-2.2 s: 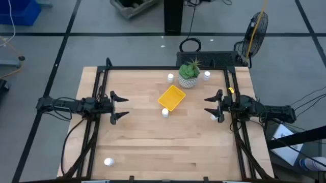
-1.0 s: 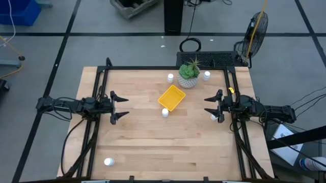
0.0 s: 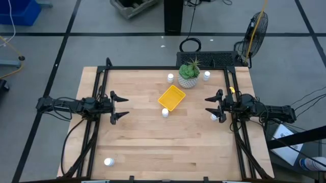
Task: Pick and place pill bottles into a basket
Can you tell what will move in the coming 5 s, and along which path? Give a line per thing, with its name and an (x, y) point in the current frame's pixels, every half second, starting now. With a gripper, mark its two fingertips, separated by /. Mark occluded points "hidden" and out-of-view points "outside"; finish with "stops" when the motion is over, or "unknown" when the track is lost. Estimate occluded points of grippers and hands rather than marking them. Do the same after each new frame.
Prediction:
robot's right gripper: (206, 108)/(205, 100) (205, 108)/(205, 100) (206, 109)/(205, 101) (206, 110)/(205, 101) (210, 108)/(210, 99) (206, 110)/(206, 102) (203, 91)/(207, 84) (204, 79)/(210, 73) (204, 83)/(210, 78) (203, 86)/(209, 81) (207, 84)/(214, 80)

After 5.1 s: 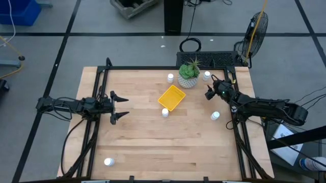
robot's right gripper: (207, 83)/(214, 80) (207, 81)/(214, 78) (207, 77)/(213, 73) (208, 75)/(214, 70) (205, 70)/(212, 66) (204, 72)/(210, 68) (202, 72)/(209, 68) (205, 71)/(211, 68) (203, 72)/(210, 68) stops

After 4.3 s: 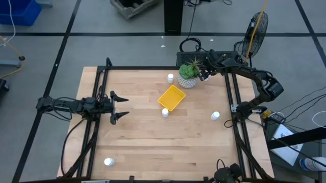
white pill bottle: (206, 76) (206, 76) (206, 76) (206, 77) (205, 79) hidden (201, 77) (191, 83) (181, 88) (177, 91) (177, 93)
robot's right gripper: (203, 72)/(209, 69) (202, 73)/(208, 70) (203, 74)/(209, 71) (203, 75)/(209, 72) (210, 76)/(214, 73) (217, 67)/(221, 65) (201, 76)/(204, 72) (185, 96)/(186, 91) (178, 90)/(179, 85) (175, 89)/(176, 84) (176, 92)/(177, 88)

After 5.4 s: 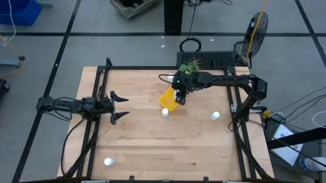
robot's right gripper: (176, 93)/(177, 89) (177, 96)/(178, 92) (176, 96)/(178, 89) (193, 94)/(195, 87) (209, 105)/(212, 100) (215, 112)/(218, 107) (213, 116)/(216, 112) stops

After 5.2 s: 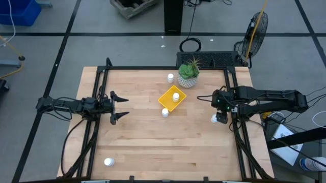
white pill bottle: (215, 118) (215, 118) (215, 118) (215, 118) (215, 118) (215, 118) (215, 118) (214, 117) (207, 107) (184, 95) (171, 92)
robot's right gripper: (215, 116)/(217, 110) (216, 120)/(216, 112) (218, 119)/(217, 110) (217, 120)/(216, 111) (215, 120)/(214, 111) (215, 121)/(214, 112) (215, 120)/(215, 112) (218, 118)/(217, 113) (209, 107)/(209, 102) (187, 95)/(187, 90) (170, 91)/(170, 87)

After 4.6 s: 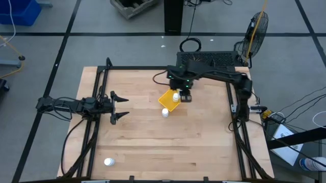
white pill bottle: (180, 93) (169, 92) (168, 97) (168, 101) (170, 101) (172, 99) (173, 97) (174, 95) (174, 94) (176, 94) (177, 94)
robot's right gripper: (183, 94)/(183, 89) (170, 92)/(170, 87) (169, 99)/(169, 95) (172, 103)/(172, 99) (177, 104)/(177, 99) (178, 100)/(178, 96) (179, 100)/(179, 94) (181, 99)/(182, 93) (181, 97)/(182, 91) (184, 100)/(184, 94) (185, 100)/(185, 93)

